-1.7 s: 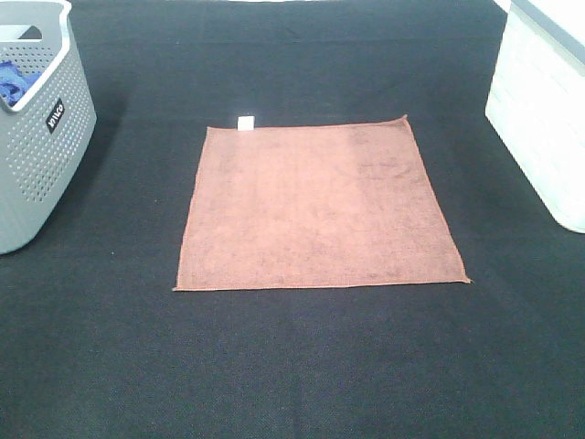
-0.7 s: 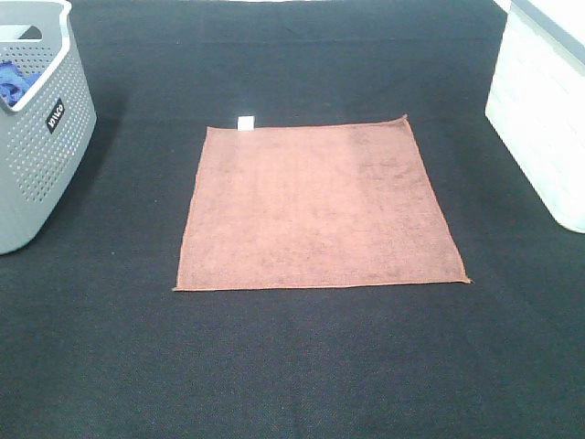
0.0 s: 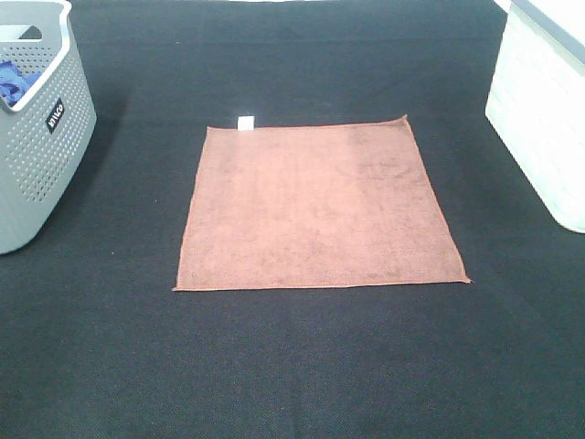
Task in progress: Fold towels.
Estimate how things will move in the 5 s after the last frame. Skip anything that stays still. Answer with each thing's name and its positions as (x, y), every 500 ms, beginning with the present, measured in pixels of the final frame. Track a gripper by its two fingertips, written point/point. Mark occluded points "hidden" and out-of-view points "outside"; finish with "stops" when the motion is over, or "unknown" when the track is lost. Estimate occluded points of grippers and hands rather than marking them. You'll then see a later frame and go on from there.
left gripper: outside outside outside outside outside outside outside (89, 208)/(50, 235) (120, 211)/(86, 238) (183, 224)/(151, 249) (195, 234)/(159, 255)
right gripper: outside outside outside outside outside outside outside (516, 183)/(581, 193) (495, 189)/(553, 205) (465, 206)/(512, 230) (451, 232)/(496, 256)

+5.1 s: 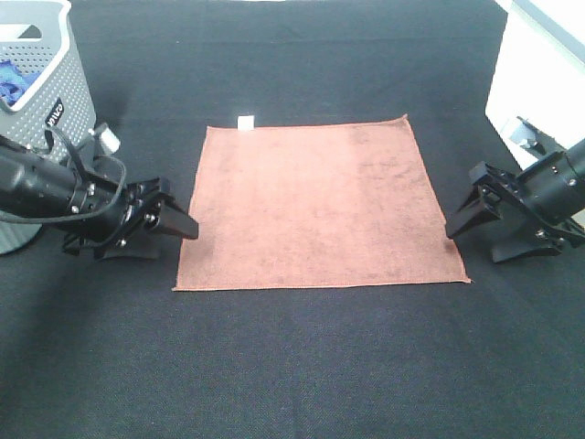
orange towel: (317, 209) (316, 209) (314, 208) (313, 216) (310, 223) (306, 202) (307, 181) (307, 171) (306, 176) stops
left gripper: (197, 235)/(160, 255) (200, 246)/(175, 261) (203, 257)/(191, 267) (198, 273)/(194, 280) (182, 273)/(178, 279) (183, 225)/(179, 232) (199, 168)/(195, 175) (205, 143)/(192, 151) (199, 152)/(166, 164) (198, 161)/(156, 175) (210, 167)/(175, 180)
right gripper: (449, 235)/(494, 260) (439, 242)/(469, 260) (430, 249)/(444, 260) (431, 264)/(435, 270) (442, 261)/(447, 266) (432, 208)/(437, 213) (418, 158)/(423, 164) (410, 137)/(423, 145) (410, 148)/(441, 162) (411, 156)/(453, 173) (411, 157)/(454, 173)

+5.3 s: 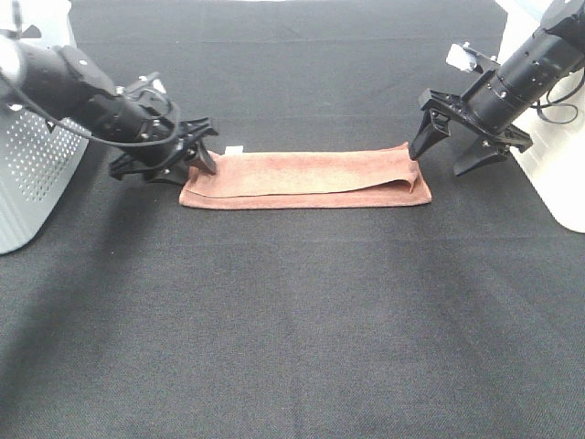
orange towel: (305, 179) (287, 175) (268, 170) (272, 170) (292, 174) (312, 177) stops
left gripper: (216, 171)/(186, 183) (193, 154)/(174, 162) (171, 136)/(162, 141) (207, 126)/(195, 135) (282, 120)/(259, 139) (357, 115)/(322, 144) (361, 80)/(318, 101) (266, 46)/(228, 66) (263, 57)/(227, 74) (258, 52)/(220, 67) (215, 19)/(169, 24)
right gripper: (411, 158)/(455, 174) (411, 159)/(455, 175) (411, 160)/(455, 175) (410, 160)/(454, 176) (408, 159)/(451, 177) (406, 158)/(448, 178) (382, 108)/(424, 131) (274, 134)/(310, 156) (317, 145)/(353, 167) (366, 156)/(404, 171) (409, 106)/(463, 118)

